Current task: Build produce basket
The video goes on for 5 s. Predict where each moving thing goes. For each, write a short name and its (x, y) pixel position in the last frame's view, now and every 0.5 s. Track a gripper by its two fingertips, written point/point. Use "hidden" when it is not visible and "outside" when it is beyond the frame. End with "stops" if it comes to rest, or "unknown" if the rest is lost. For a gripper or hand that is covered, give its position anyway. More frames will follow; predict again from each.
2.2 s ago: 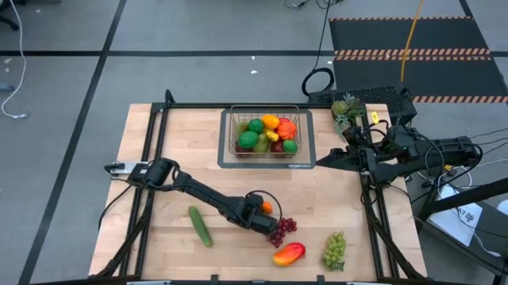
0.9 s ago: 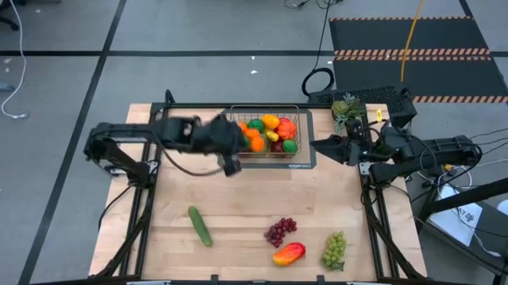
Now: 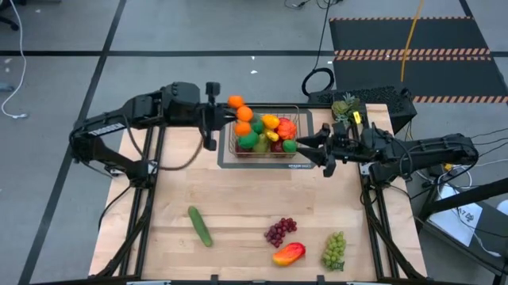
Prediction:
cluster of three oranges: (241, 114) (248, 112) (249, 113) (247, 104) (254, 110) (261, 116) (268, 123) hidden hidden hidden (270, 146)
robot's left gripper: (239, 117)/(239, 117) (246, 109)/(246, 110) (246, 110)/(246, 111) (246, 109)/(246, 110) (247, 113)/(247, 114) (255, 127)/(256, 127) (277, 135)/(278, 135) (281, 143)/(281, 143) (267, 150)/(267, 150) (258, 153)/(259, 154) (258, 153)/(261, 153)
robot's right gripper: (297, 148)/(297, 140) (296, 148)/(297, 140) (297, 143)/(297, 136) (297, 143)/(297, 137) (297, 143)/(297, 138) (302, 149)/(301, 142) (313, 149)/(311, 141) (315, 137)/(316, 130) stops

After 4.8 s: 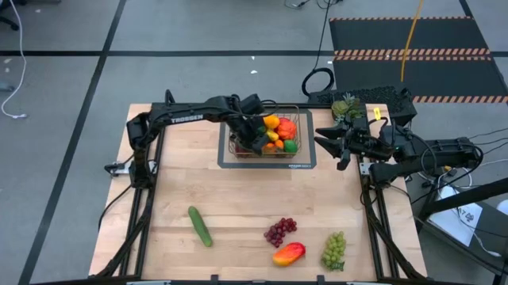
robot's left gripper: (259, 155)/(260, 156) (263, 147)/(267, 148) (261, 139)/(264, 141) (260, 161)/(262, 165) (242, 175)/(244, 179) (232, 194)/(232, 199) (225, 223)/(225, 228) (229, 223)/(230, 228) (231, 224)/(233, 228) (231, 220)/(234, 224) (234, 212)/(237, 216)
robot's right gripper: (314, 137)/(315, 130) (315, 137)/(315, 131) (316, 156)/(314, 149) (317, 164)/(314, 158) (309, 163)/(307, 161) (292, 197)/(291, 193) (292, 222)/(292, 217) (309, 249)/(306, 238) (311, 258)/(303, 237) (306, 265)/(295, 243) (300, 264)/(289, 244)

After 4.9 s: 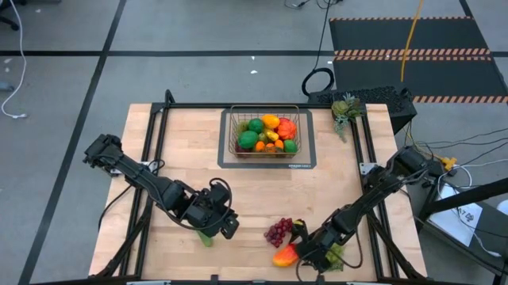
red-orange mango: (289, 254) (288, 254) (287, 242) (284, 211) (286, 180) (292, 148) (317, 145) (316, 139) (316, 131) (313, 112) (315, 91)
robot's left gripper: (234, 213)/(237, 216) (234, 212)/(237, 215) (234, 212)/(237, 215) (234, 204)/(237, 208) (236, 192)/(238, 197) (236, 188)/(238, 193) (243, 189)/(245, 194) (247, 189)/(249, 193) stops
robot's right gripper: (302, 264)/(290, 244) (298, 261)/(288, 243) (297, 260)/(289, 244) (295, 239)/(289, 222) (284, 186)/(281, 175) (296, 162)/(286, 154) (326, 158)/(306, 151) (325, 153)/(306, 145) (319, 147)/(306, 132) (306, 128)/(310, 107) (307, 103)/(321, 87)

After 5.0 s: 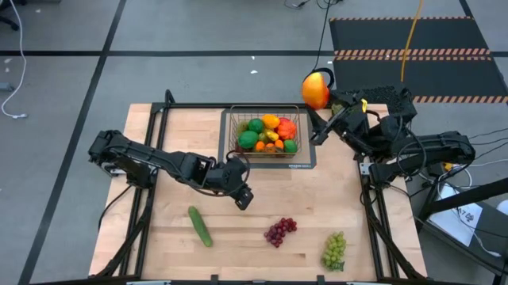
red-orange mango: (315, 91) (308, 98) (299, 103) (282, 100) (270, 106) (257, 112) (252, 115) (248, 117) (243, 118) stops
robot's left gripper: (247, 186)/(250, 190) (250, 188)/(253, 191) (244, 184)/(248, 187) (221, 158)/(224, 162) (212, 156)/(215, 160) (207, 166)/(210, 169) (209, 163)/(212, 167) (209, 163)/(213, 167) (209, 165)/(213, 168) (207, 186)/(210, 192) (205, 205)/(202, 219)
robot's right gripper: (307, 103)/(321, 87) (309, 99)/(321, 89) (294, 116)/(297, 112) (276, 104)/(279, 105) (254, 108)/(260, 109) (252, 119)/(258, 121) (251, 120)/(258, 121) (250, 120)/(258, 119) (250, 110)/(257, 107) (264, 110)/(268, 103) (273, 131)/(275, 122)

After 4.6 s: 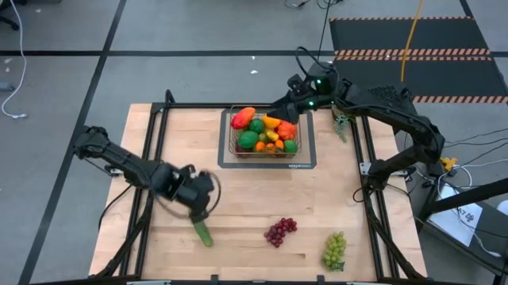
green cucumber: (200, 226) (200, 226) (200, 226) (201, 226) (203, 225) (209, 224) (218, 220) (239, 198) (254, 170) (259, 166) (260, 167)
robot's left gripper: (204, 192)/(207, 200) (208, 208)/(203, 224) (201, 203)/(191, 222) (203, 210)/(191, 226) (202, 214)/(193, 225) (202, 218)/(198, 224) (214, 215)/(211, 224) (236, 195)/(237, 204) (249, 169)/(252, 177) stops
robot's right gripper: (267, 114)/(271, 105) (275, 138)/(277, 129) (281, 149)/(284, 139) (279, 141)/(282, 130) (279, 138)/(283, 127) (280, 138)/(283, 127) (276, 137)/(278, 126) (275, 146)/(275, 130) (274, 158)/(272, 141) (273, 170)/(270, 153) (270, 166)/(268, 155)

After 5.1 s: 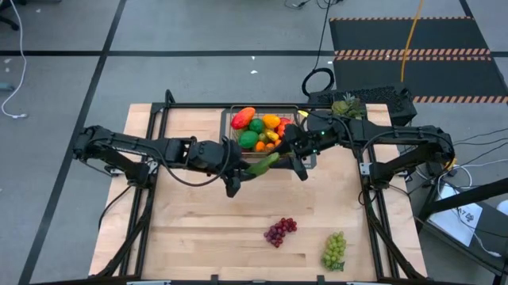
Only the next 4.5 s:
green cucumber: (260, 167) (270, 161) (280, 155) (287, 134) (295, 95) (300, 88) (302, 83) (305, 77) stops
robot's left gripper: (253, 168)/(255, 176) (252, 166)/(255, 178) (226, 157)/(232, 172) (219, 159)/(227, 173) (222, 159)/(230, 173) stops
robot's right gripper: (269, 165)/(268, 156) (272, 164)/(271, 157) (294, 155)/(292, 149) (305, 132)/(302, 127) (322, 91)/(317, 87) (324, 90)/(319, 85) (323, 92)/(321, 82) (323, 91)/(328, 79) stops

